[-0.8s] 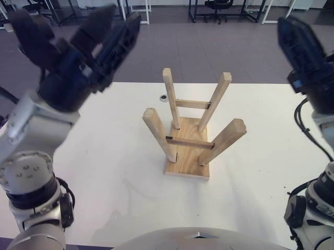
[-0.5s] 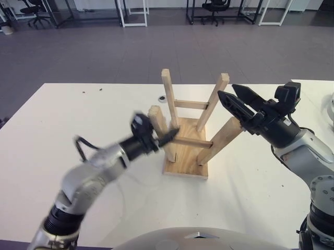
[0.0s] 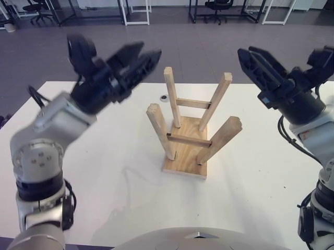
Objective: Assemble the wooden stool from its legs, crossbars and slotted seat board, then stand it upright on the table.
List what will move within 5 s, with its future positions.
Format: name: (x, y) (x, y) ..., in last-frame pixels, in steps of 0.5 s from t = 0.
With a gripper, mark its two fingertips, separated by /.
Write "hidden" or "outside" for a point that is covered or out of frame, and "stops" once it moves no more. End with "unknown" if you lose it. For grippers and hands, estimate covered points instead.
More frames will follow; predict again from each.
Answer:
wooden stool: (189, 130) (190, 130) (191, 131) (186, 139) (182, 144) (184, 141) (186, 139) (185, 131) (185, 133) (185, 137) (186, 134)
left gripper: (144, 43)/(161, 51) (151, 60)/(168, 68) (159, 77)/(175, 85) (132, 116)/(146, 125) (115, 145)/(126, 154) (122, 148)/(134, 157) (129, 151)/(141, 160) (129, 153)/(143, 158) (135, 154)/(146, 161) (144, 155)/(150, 166) (144, 143)/(149, 151)
right gripper: (249, 47)/(239, 49) (242, 66)/(231, 70) (235, 85)/(223, 91) (208, 120)/(199, 131) (198, 145)/(190, 159) (220, 151)/(209, 162) (241, 156)/(227, 165) (238, 153)/(225, 161) (231, 154)/(221, 163) (224, 155)/(217, 166) (227, 143)/(222, 151)

